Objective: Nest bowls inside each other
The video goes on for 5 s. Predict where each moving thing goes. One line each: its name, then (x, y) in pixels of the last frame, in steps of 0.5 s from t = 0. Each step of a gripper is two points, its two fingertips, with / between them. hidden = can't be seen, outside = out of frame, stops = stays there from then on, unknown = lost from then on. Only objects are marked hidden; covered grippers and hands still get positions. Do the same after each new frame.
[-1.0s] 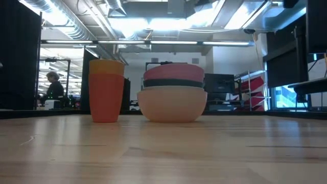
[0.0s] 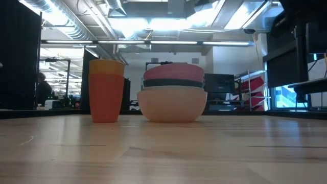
robot's left gripper: outside outside outside outside outside (84, 24)/(84, 24) (85, 41)/(85, 41) (86, 44)/(86, 44) stops
robot's right gripper: outside (260, 29)/(260, 29) (256, 41)/(256, 41) (254, 43)/(254, 43) stops

